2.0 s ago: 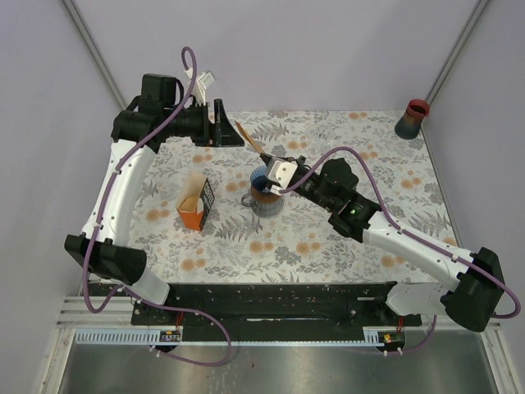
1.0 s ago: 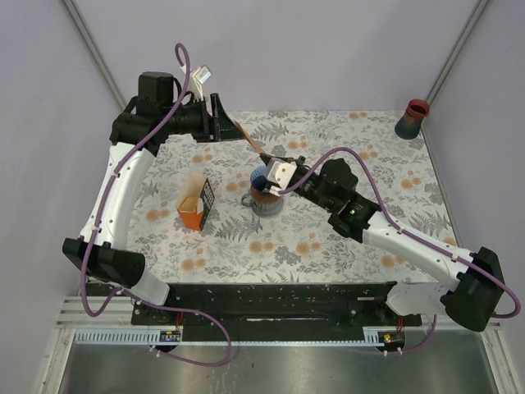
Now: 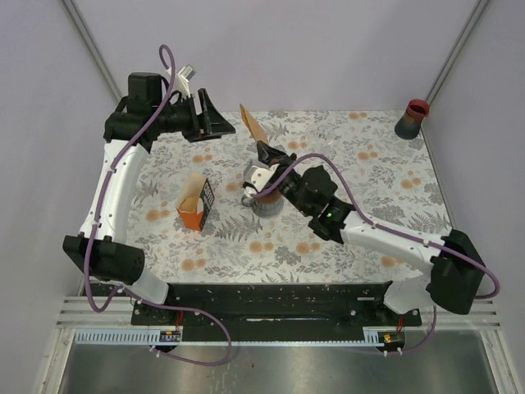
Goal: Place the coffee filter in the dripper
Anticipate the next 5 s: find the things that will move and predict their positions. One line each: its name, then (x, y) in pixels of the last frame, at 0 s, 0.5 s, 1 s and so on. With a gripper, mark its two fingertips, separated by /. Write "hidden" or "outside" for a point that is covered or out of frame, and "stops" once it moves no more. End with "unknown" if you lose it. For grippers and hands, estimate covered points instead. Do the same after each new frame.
brown paper coffee filter: (253, 126) (262, 107) (262, 106) (262, 105) (262, 105) (252, 107) (242, 112) (239, 112) (240, 115) (242, 124) (249, 134)
robot's left gripper: (223, 134)/(235, 129) (218, 116)/(232, 113) (226, 96)/(239, 97) (237, 100)/(247, 101) (244, 104)/(251, 104) (245, 108)/(245, 108) (234, 112)/(234, 112) (232, 111)/(232, 111) (232, 115)/(232, 115) (233, 119)/(233, 119) (232, 127)/(232, 127)
robot's right gripper: (258, 142)/(258, 142) (257, 125)/(257, 125) (257, 122)/(257, 122) (257, 122)/(257, 122) (257, 122)/(257, 122) (255, 133)/(265, 123) (250, 115)/(283, 92) (235, 130)/(252, 120) (256, 114)/(262, 111) (249, 120)/(252, 119) (262, 118)/(262, 118)

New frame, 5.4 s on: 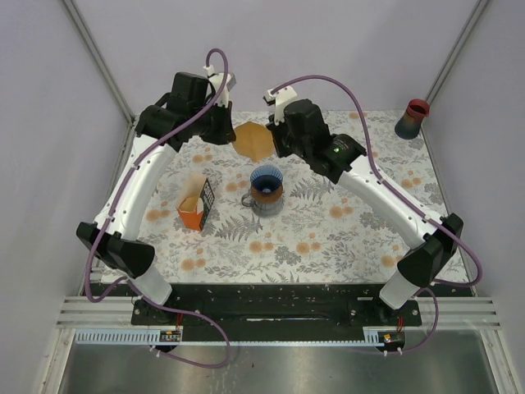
brown paper coffee filter: (253, 141) (263, 165) (258, 174) (261, 175) (265, 174) (266, 174) (265, 174) (265, 174) (265, 175) (267, 177) (268, 179)
robot's left gripper: (235, 138)/(235, 138) (246, 164)/(246, 164) (248, 174)/(248, 174) (253, 173)/(253, 173) (254, 175)/(254, 175) (252, 176)/(252, 176) (252, 177)/(252, 177) (252, 176)/(252, 176) (252, 176)/(252, 176) (245, 172)/(256, 173) (224, 160)/(242, 159)
robot's right gripper: (275, 138)/(275, 138) (285, 161)/(285, 161) (285, 167)/(285, 167) (276, 162)/(287, 158) (273, 169)/(280, 167) (277, 173)/(279, 172) (270, 170)/(286, 163) (269, 157)/(269, 157) (269, 176)/(269, 176) (270, 178)/(270, 178) (267, 188)/(267, 188)

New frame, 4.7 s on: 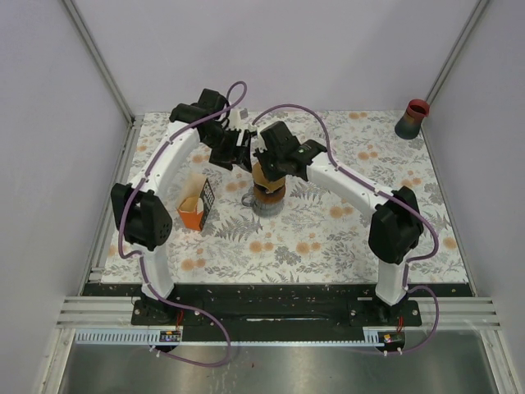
robot's left gripper: (233, 169)/(251, 170) (216, 156)/(234, 155) (217, 171)/(234, 167) (233, 187)/(248, 184) (241, 188)/(251, 186) (240, 188)/(250, 186) (240, 186)/(249, 185) (239, 183)/(250, 182) (236, 177)/(252, 177) (220, 161)/(242, 163) (209, 160)/(232, 161)
robot's right gripper: (266, 176)/(266, 176) (270, 191)/(270, 191) (266, 191)/(266, 191) (264, 193)/(264, 193) (265, 193)/(265, 193) (267, 192)/(267, 192) (267, 188)/(267, 188) (267, 178)/(267, 178) (271, 166)/(271, 166) (341, 120)/(367, 121) (410, 107)/(425, 123)

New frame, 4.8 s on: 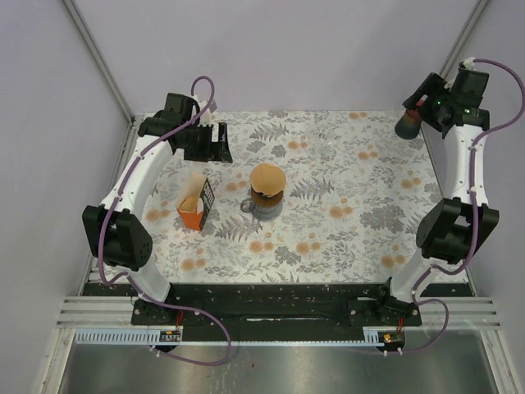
dark carafe with red rim: (411, 120) (411, 120) (411, 120) (407, 117) (399, 115) (388, 130) (359, 157) (331, 184) (314, 198) stops
robot's left gripper: (209, 160)/(232, 161) (204, 159)/(227, 160) (196, 158)/(219, 158) stops
robot's right gripper: (403, 104)/(422, 117) (418, 109)/(427, 126) (420, 103)/(423, 119) (418, 109)/(420, 122) (414, 121)/(414, 121) (416, 127)/(416, 127) (383, 135)/(383, 135) (338, 172)/(338, 172) (322, 184)/(322, 184) (312, 171)/(328, 166) (322, 145)/(339, 142)

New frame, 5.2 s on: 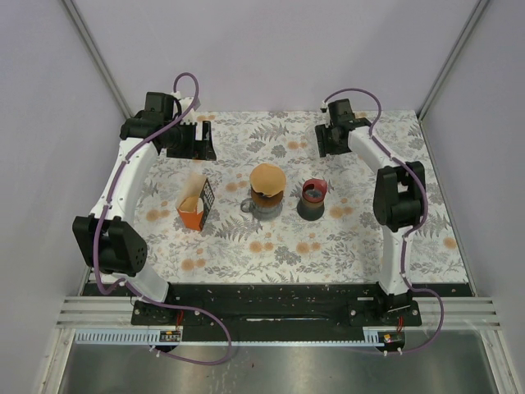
clear glass dripper: (323, 141) (323, 141) (323, 141) (322, 134) (319, 146) (316, 168) (313, 179) stops
orange coffee filter box: (195, 203) (195, 203) (195, 203) (195, 203) (195, 203) (195, 203) (195, 203) (195, 203) (195, 203) (194, 200) (188, 185)
robot's left gripper: (192, 156)/(215, 157) (191, 156)/(214, 157) (191, 156)/(214, 157) (191, 156)/(214, 157) (191, 156)/(215, 157) (191, 156)/(215, 157) (191, 157)/(215, 158) (191, 157)/(215, 158) (177, 160)/(200, 166) (173, 190)/(184, 194) (178, 185)/(178, 185)
robot's right gripper: (322, 155)/(337, 153) (323, 153)/(329, 152) (329, 152)/(332, 151) (339, 138)/(342, 137) (329, 183)/(332, 182) (327, 199)/(330, 197) (325, 199)/(328, 198) (318, 202)/(330, 197) (317, 189)/(343, 177) (319, 181)/(347, 169) (304, 155)/(330, 142)

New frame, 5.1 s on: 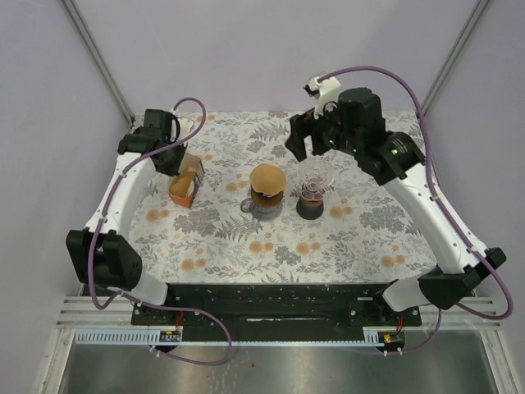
orange coffee filter box: (186, 181) (190, 165) (194, 175) (190, 172) (191, 162) (192, 159) (194, 160) (196, 163) stops
robot's left gripper: (174, 173)/(174, 173) (179, 158)/(179, 158) (188, 168)/(188, 168) (178, 168)/(178, 168) (178, 158)/(178, 158) (180, 157)/(180, 157) (179, 157)/(179, 157) (185, 150)/(199, 153) (201, 163)/(211, 165) (190, 162)/(200, 164) (196, 167)/(201, 168)
robot's right gripper: (286, 143)/(309, 129) (205, 166)/(214, 155) (201, 179)/(203, 166) (198, 177)/(206, 158) (198, 143)/(217, 137) (198, 154)/(211, 151) (207, 152)/(207, 152) (210, 157)/(210, 157) (212, 156)/(212, 156) (210, 153)/(210, 153) (207, 154)/(207, 154)

